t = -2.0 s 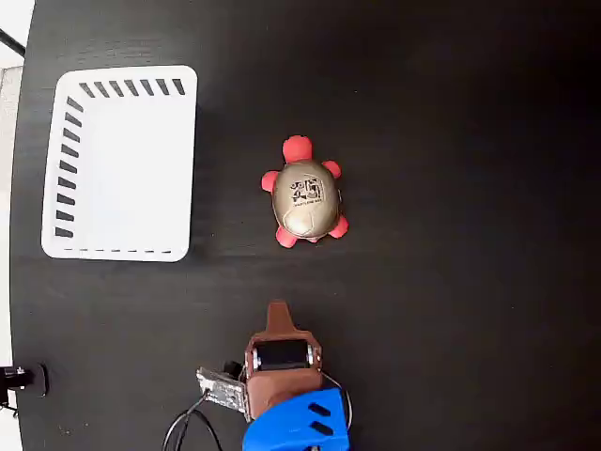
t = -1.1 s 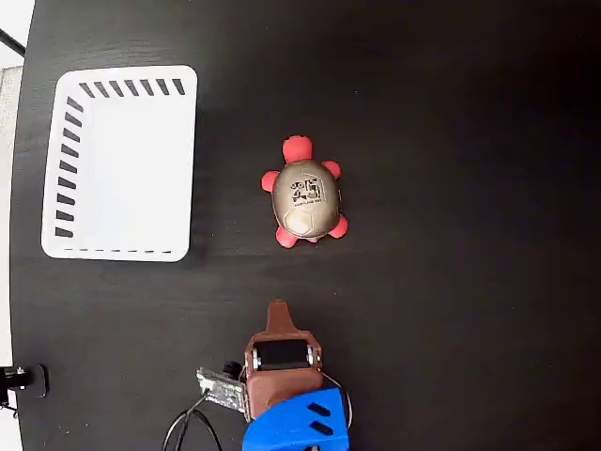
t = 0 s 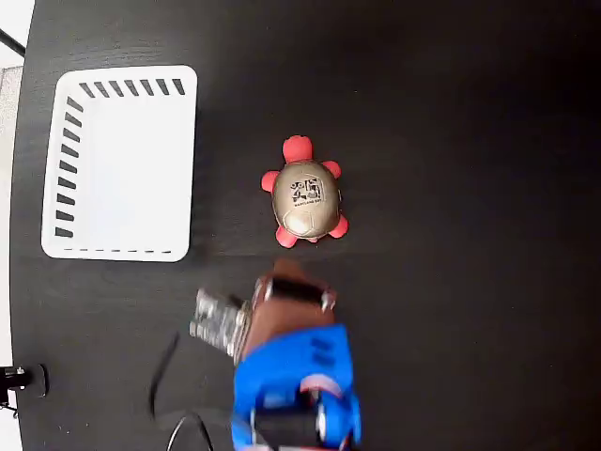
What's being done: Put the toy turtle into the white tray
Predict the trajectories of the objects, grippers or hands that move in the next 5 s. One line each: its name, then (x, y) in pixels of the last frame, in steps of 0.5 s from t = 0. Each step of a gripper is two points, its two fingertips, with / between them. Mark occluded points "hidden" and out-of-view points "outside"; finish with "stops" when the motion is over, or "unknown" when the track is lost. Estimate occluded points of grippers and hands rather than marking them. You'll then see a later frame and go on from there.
toy turtle with gold shell: (305, 195) (305, 195) (305, 195) (305, 195) (305, 195) (305, 195) (306, 194) (307, 194) (308, 192) (310, 191) (322, 194)
brown robot gripper: (286, 261)/(283, 268) (294, 227)/(285, 235) (302, 207)/(280, 220) (317, 202)/(274, 217) (332, 197)/(269, 213) (350, 196)/(266, 210) (353, 194)/(266, 208) (354, 193)/(266, 207) (349, 191)/(269, 205) (343, 188)/(275, 203) (353, 186)/(288, 206)

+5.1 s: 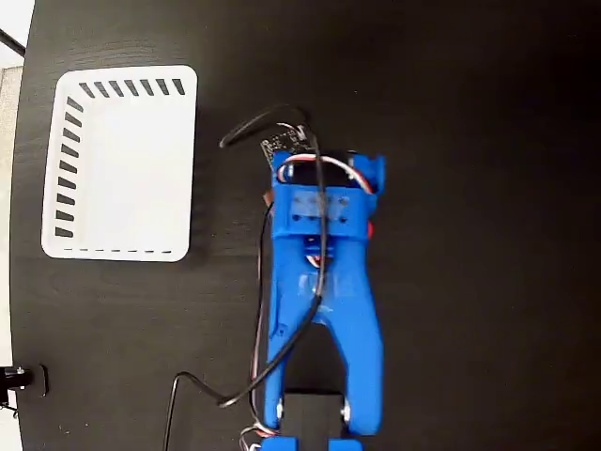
toy turtle with gold shell: (325, 195) (315, 180) (235, 163) (152, 158) (119, 155) (116, 151) (113, 153) (118, 157) (130, 163) stops
brown robot gripper: (356, 186)/(291, 207) (350, 169)/(281, 198) (257, 135)/(218, 195) (156, 120)/(153, 195) (118, 114)/(127, 190) (114, 111)/(125, 185) (110, 112)/(122, 189) (105, 104)/(120, 193) (102, 118)/(117, 197) (104, 147)/(111, 199) (163, 178)/(162, 209)

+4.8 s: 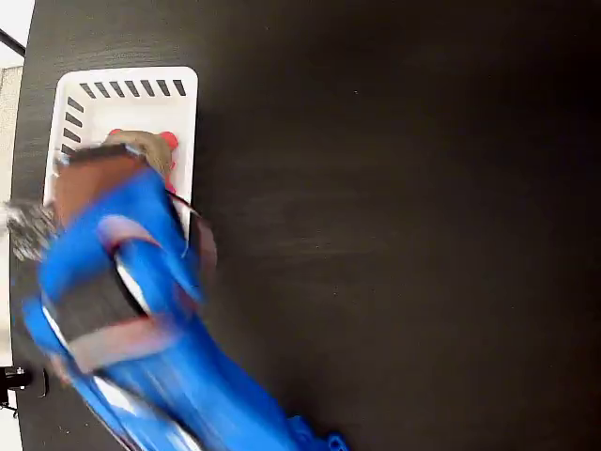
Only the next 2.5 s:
brown robot gripper: (110, 158)/(107, 198) (244, 209)/(243, 226) (270, 275)/(270, 286) (282, 301)/(282, 309) (285, 306)/(285, 313) (285, 306)/(285, 314)

